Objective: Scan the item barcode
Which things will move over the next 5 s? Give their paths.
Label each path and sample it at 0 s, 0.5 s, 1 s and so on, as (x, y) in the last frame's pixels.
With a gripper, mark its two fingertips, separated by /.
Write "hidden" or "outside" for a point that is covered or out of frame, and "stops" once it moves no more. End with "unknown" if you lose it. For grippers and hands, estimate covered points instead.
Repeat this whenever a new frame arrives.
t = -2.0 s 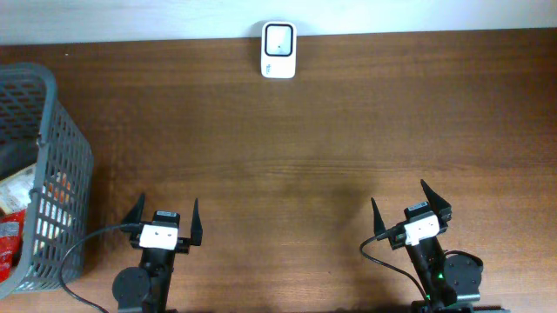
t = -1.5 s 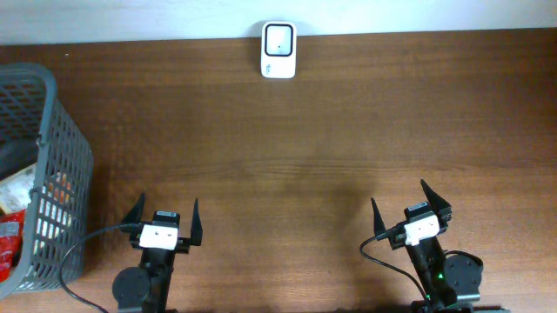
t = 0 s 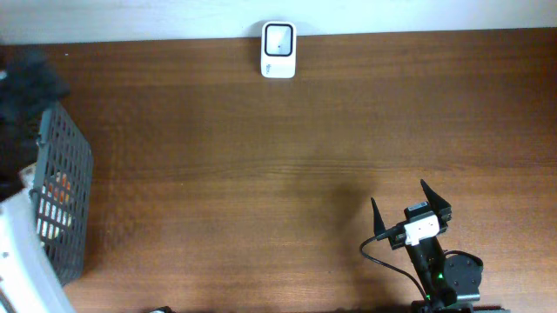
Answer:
pale yellow snack bag: (19, 190) (19, 190) (18, 190) (46, 169) (183, 100) (253, 165) stops
small orange packet: (59, 188) (60, 189) (60, 190) (59, 190) hidden (59, 190) (60, 191) (61, 192) (62, 196) (47, 153) (100, 114)
left gripper: (9, 74)/(54, 80) outside (4, 171)/(26, 175) (39, 155)/(49, 162) (189, 94)/(197, 115) (239, 149)/(258, 166) (151, 155)/(174, 172) (63, 161)/(89, 177) (15, 171)/(40, 185) (18, 135)/(33, 150) (89, 105)/(102, 117)

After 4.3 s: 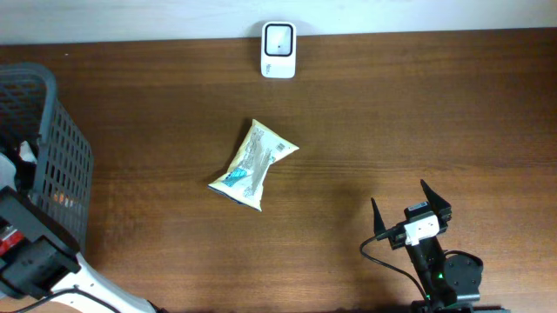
pale yellow snack bag: (253, 165) (253, 165) (253, 165) (284, 165) (288, 164) stops
small orange packet: (62, 199) (24, 84) (214, 158) (230, 171) (231, 169) (231, 169) (231, 169) (231, 169) (231, 169) (231, 169) (235, 171)
red snack pouch: (10, 240) hidden (10, 240) (10, 240) hidden hidden (10, 240) (7, 244) hidden (185, 157) (203, 168)
left gripper: (22, 177)/(42, 189) (12, 73)/(21, 92) (205, 153)/(225, 155) (219, 162)/(258, 172) (53, 114)/(88, 127) (4, 163)/(33, 175) (0, 201)/(24, 212) (1, 224)/(18, 230) outside (183, 150)/(197, 152) (198, 120)/(230, 126)

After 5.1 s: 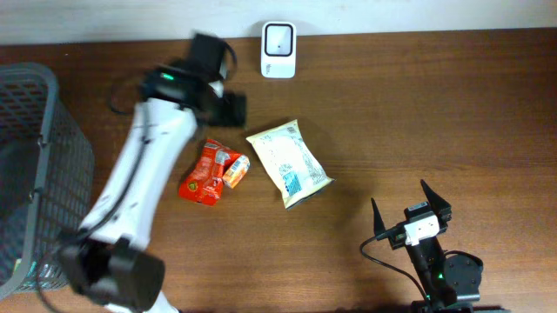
teal tissue pack: (31, 269) (31, 269) hidden hidden hidden (12, 84) (192, 153) (248, 186) (259, 202) stops
left gripper: (202, 113)/(238, 120) outside (0, 228)/(23, 239) (1, 237)/(24, 248) (5, 246)/(26, 256) (1, 118)/(15, 106) (180, 145)/(199, 145) (216, 128)/(246, 132) (202, 96)/(240, 98) (177, 97)/(214, 91) (167, 97)/(204, 89)
right gripper: (372, 197)/(421, 180) (372, 197)/(421, 180) (372, 197)/(421, 180) (372, 197)/(421, 180) (372, 197)/(421, 180) (372, 197)/(421, 180) (372, 197)/(421, 180) (372, 197)/(421, 180) (364, 193)/(410, 175) (328, 170)/(355, 148) (269, 174)/(279, 159)

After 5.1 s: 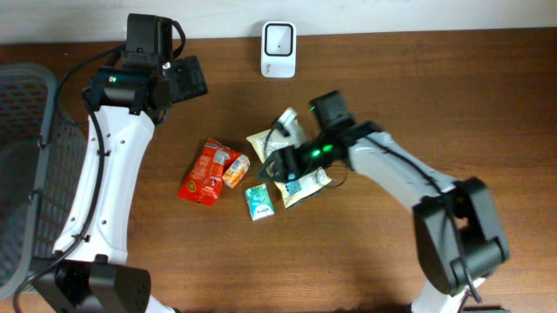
pale yellow snack bag: (289, 163) (294, 161) (303, 162) (307, 160) (306, 158) (287, 165) (337, 126) (334, 143) (319, 178) stops
small orange packet: (236, 171) (236, 186) (238, 191) stops
teal tissue pack: (259, 202) (260, 204) (265, 217) stops
right gripper: (259, 177)/(266, 163) (309, 181)/(339, 184) (298, 133)/(332, 135) (290, 149)/(318, 151) (331, 139)/(334, 132) (305, 153)/(311, 147) (340, 117)/(344, 112) (344, 118)/(348, 112) (353, 124)/(373, 128) (380, 133)/(402, 141) (339, 190)/(321, 172)

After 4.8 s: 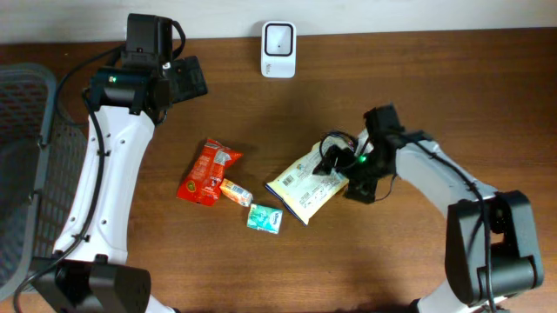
pale yellow snack bag: (319, 178) (311, 177) (344, 128) (371, 90) (349, 53) (294, 14) (277, 11) (267, 17) (270, 22) (356, 61) (444, 163)
right gripper: (347, 196)/(316, 171) (323, 180)/(330, 173) (356, 136)/(360, 130) (381, 103)/(384, 98) (352, 64)/(358, 60) (292, 17)/(298, 15) (278, 11)/(283, 9) (270, 17)/(275, 16) (273, 23)/(279, 22) (364, 73)/(366, 63) (463, 154)/(467, 147)

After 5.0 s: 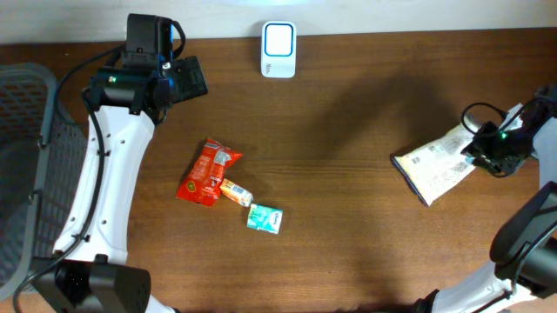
teal tissue pack: (265, 218) (265, 218) (265, 218) (264, 220) (285, 168) (314, 93) (290, 62) hidden hidden hidden (403, 141)
right gripper: (463, 154)/(467, 147) (346, 154)/(353, 136) (259, 198)/(278, 203) (256, 209)/(273, 213) (285, 158)/(295, 160) (322, 88)/(325, 83) (298, 56)/(301, 49) (278, 20)/(288, 17) (309, 43)/(321, 42) (351, 81)/(363, 81) (393, 119)/(406, 121)

